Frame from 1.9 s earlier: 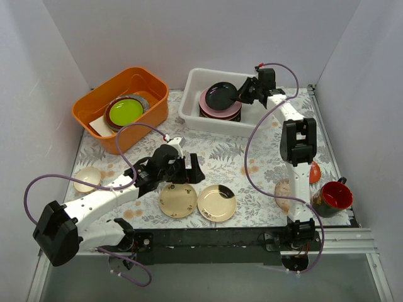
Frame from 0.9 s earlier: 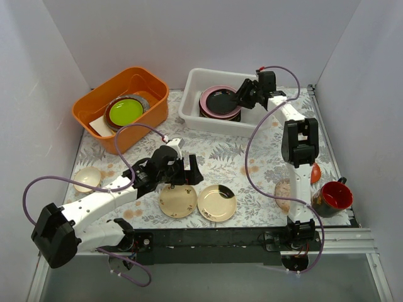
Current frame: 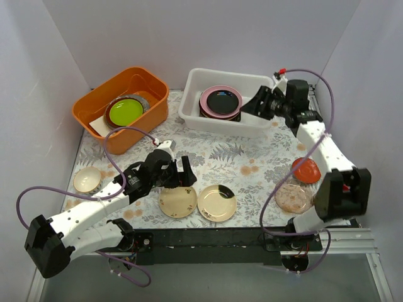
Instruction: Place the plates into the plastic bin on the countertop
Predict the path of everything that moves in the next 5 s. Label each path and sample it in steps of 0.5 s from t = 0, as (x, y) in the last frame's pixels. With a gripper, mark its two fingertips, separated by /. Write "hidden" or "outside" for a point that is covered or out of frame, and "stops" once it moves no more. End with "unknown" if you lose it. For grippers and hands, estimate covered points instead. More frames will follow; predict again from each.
cream plate with dark patch: (217, 203) (217, 203) (217, 203) (217, 203) (217, 203) (215, 203) (213, 203) (214, 197) (218, 187) (217, 164) (220, 138)
robot's left gripper: (175, 179)/(196, 178) (180, 184)/(200, 183) (182, 186)/(202, 186) (188, 192)/(208, 193) (191, 194)/(210, 196) (190, 193)/(210, 194) (190, 192)/(210, 194) (187, 193)/(207, 194) (184, 188)/(203, 188) stops
robot's right gripper: (240, 108)/(249, 111) (241, 161)/(250, 163) (240, 192)/(248, 194) (235, 203)/(243, 206) (233, 201)/(239, 203) (228, 203)/(232, 204) (228, 204)/(228, 204) (230, 199)/(230, 199) (233, 187)/(233, 187) (232, 166)/(232, 166) (237, 142)/(237, 142)

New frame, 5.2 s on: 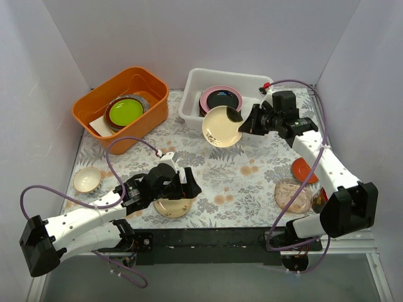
cream plate with dark patch: (223, 126) (225, 92) (225, 94) (224, 96) (227, 97) (224, 100) stops
robot's left gripper: (181, 190)/(201, 189) (180, 191)/(201, 191) (178, 192)/(199, 191) (175, 193)/(196, 192) (175, 192)/(195, 191) (174, 193)/(195, 191) (174, 193)/(195, 191) (170, 193)/(191, 191) (160, 198)/(181, 191) (153, 204)/(171, 190) (151, 213)/(169, 199)
robot's right gripper: (240, 129)/(240, 129) (241, 96)/(241, 96) (238, 99)/(238, 99) (238, 102)/(238, 102) (238, 105)/(238, 105) (235, 104)/(236, 106) (234, 102)/(239, 106) (245, 91)/(254, 95) (227, 119)/(235, 121) (201, 164)/(208, 163) (188, 186)/(195, 186)

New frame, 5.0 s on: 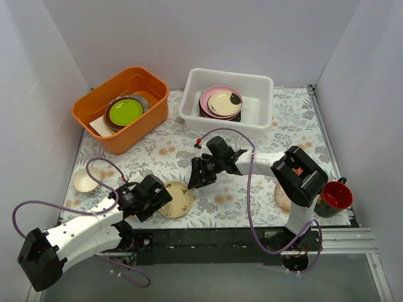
beige floral plate: (174, 199) (174, 199) (173, 199) (173, 197) (180, 185) (198, 157) (216, 135) (225, 113) (228, 101) (229, 93) (227, 98)
robot's left gripper: (151, 213)/(170, 199) (156, 211)/(173, 197) (157, 211)/(175, 196) (156, 207)/(174, 193) (158, 200)/(176, 187) (164, 195)/(182, 185) (173, 190)/(192, 186) (161, 186)/(185, 184) (156, 188)/(180, 186) (157, 189)/(181, 187) (158, 190)/(182, 188)
robot's right gripper: (188, 187)/(195, 186) (183, 192)/(189, 192) (185, 193)/(185, 193) (186, 192)/(186, 192) (194, 180)/(194, 180) (213, 153)/(213, 153) (232, 135)/(232, 135) (241, 114)/(241, 114) (244, 102)/(244, 102) (244, 96)/(244, 97) (241, 102)/(241, 102)

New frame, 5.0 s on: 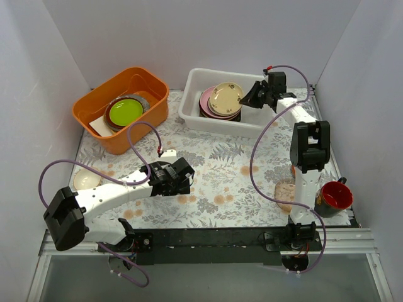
translucent pinkish glass plate: (293, 196) (293, 196) (293, 196) (293, 196) (293, 196) (293, 196) (293, 196) (293, 196) (293, 196) (292, 198) (279, 199)
robot's left gripper: (159, 191)/(182, 189) (159, 191)/(183, 189) (159, 192)/(183, 189) (161, 191)/(185, 188) (185, 185)/(207, 184) (222, 190)/(241, 191) (251, 188)/(268, 190) (267, 192)/(282, 195) (276, 195)/(285, 196) (276, 196)/(277, 196) (261, 194)/(262, 194)
robot's right gripper: (241, 102)/(241, 102) (240, 102)/(240, 102) (237, 100)/(241, 103) (239, 99)/(247, 103) (252, 97)/(264, 100) (259, 112)/(273, 115) (265, 118)/(281, 121) (269, 117)/(286, 120) (270, 118)/(286, 122) (269, 121)/(286, 125) (268, 124)/(285, 128)

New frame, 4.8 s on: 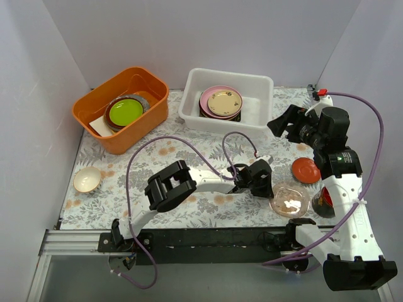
translucent pinkish glass plate: (289, 200) (260, 196) (246, 173) (235, 160) (235, 157) (237, 157) (237, 154) (237, 132) (235, 110) (230, 99) (228, 98)
robot's left gripper: (271, 196)/(272, 196) (243, 193)/(244, 193) (228, 177)/(229, 177) (214, 160)/(215, 160) (215, 159)/(216, 159) (218, 158)/(219, 158) (205, 158)/(220, 157) (192, 161)/(214, 158) (181, 167)/(203, 164) (175, 169)/(196, 167) (173, 181)/(194, 179)
robot's right gripper: (269, 123)/(285, 126) (266, 126)/(283, 130) (256, 138)/(271, 140) (249, 147)/(260, 148) (245, 155)/(250, 155) (246, 156)/(246, 156) (246, 154)/(246, 154) (246, 132)/(246, 132) (245, 105)/(246, 105) (239, 101)/(240, 101) (236, 99)/(237, 99)

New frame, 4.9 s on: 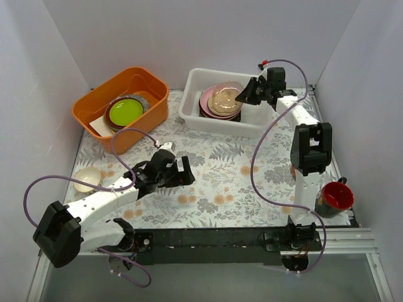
robot's left gripper: (173, 181)/(194, 178) (174, 185)/(194, 181) (174, 187)/(194, 182) (175, 188)/(195, 183) (177, 188)/(195, 184) (178, 189)/(197, 184) (180, 187)/(199, 183) (189, 182)/(206, 178) (195, 179)/(213, 176) (196, 180)/(213, 178) (195, 185)/(212, 182)
robot's right gripper: (236, 99)/(237, 99) (234, 103)/(235, 103) (233, 102)/(234, 103) (232, 102)/(235, 104) (229, 104)/(237, 108) (236, 104)/(245, 108) (245, 102)/(256, 105) (252, 117)/(266, 120) (263, 130)/(282, 134) (273, 150)/(293, 157) (281, 162)/(303, 168)

